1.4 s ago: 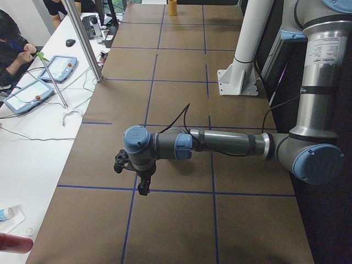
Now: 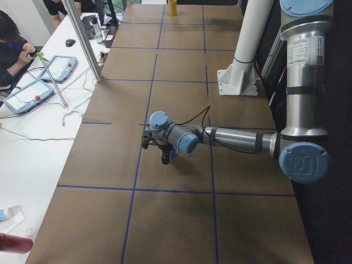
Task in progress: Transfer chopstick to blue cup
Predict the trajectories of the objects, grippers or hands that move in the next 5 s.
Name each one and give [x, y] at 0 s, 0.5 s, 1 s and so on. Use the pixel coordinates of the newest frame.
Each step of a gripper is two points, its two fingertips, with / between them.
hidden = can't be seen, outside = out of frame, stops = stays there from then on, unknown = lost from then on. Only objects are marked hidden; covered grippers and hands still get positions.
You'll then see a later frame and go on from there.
blue cup: [170, 150] [169, 147] [169, 144] [167, 115] [167, 80] [169, 71] [170, 73] [170, 75] stops
robot's left gripper: [168, 162]/[170, 147] [169, 160]/[170, 148] [167, 147]/[167, 146] [164, 116]/[164, 115] [169, 79]/[169, 78] [170, 72]/[170, 72] [171, 75]/[171, 74] [172, 77]/[171, 74] [169, 75]/[168, 65] [168, 78]/[169, 67] [165, 84]/[166, 73]

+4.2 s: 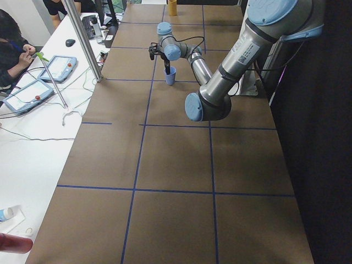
robot's left gripper: [169, 74]/[168, 64] [167, 81]/[168, 70] [165, 86]/[166, 74] stops
robot's right gripper: outside outside outside outside [166, 1]/outside [166, 2]/outside [166, 0]/outside outside outside outside outside

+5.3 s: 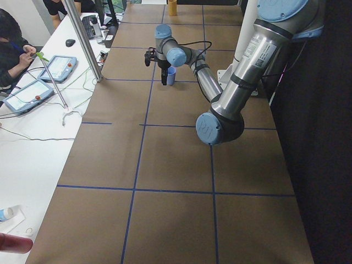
pink chopstick: hidden hidden hidden hidden hidden hidden [159, 50] [161, 55] [164, 61] [166, 66] [165, 70]
robot's left gripper: [165, 86]/[166, 75] [162, 90]/[164, 79] [146, 104]/[153, 94] [131, 124]/[142, 113] [128, 138]/[140, 127] [129, 143]/[141, 131] [129, 144]/[140, 132] [128, 143]/[140, 131] [128, 143]/[140, 131] [129, 142]/[140, 130] [132, 152]/[142, 137]
robot's right gripper: outside outside outside outside [146, 14]/[146, 13] [146, 27]/[147, 26] [153, 41]/[153, 40] [160, 51]/[160, 50] [161, 54]/[161, 51] [160, 52]/[161, 44] [157, 24]/[158, 18]

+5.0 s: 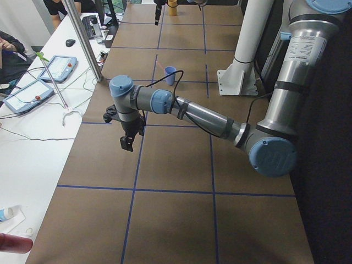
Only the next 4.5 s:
robot's left gripper: [132, 153]/[142, 139] [140, 167]/[149, 151] [141, 167]/[150, 151] [143, 171]/[152, 154] [151, 182]/[158, 164] [154, 192]/[160, 173] [158, 199]/[163, 179] stops
robot's right gripper: [156, 21]/[157, 16] [157, 3]/outside [167, 0]/outside [173, 6]/[174, 2] stops

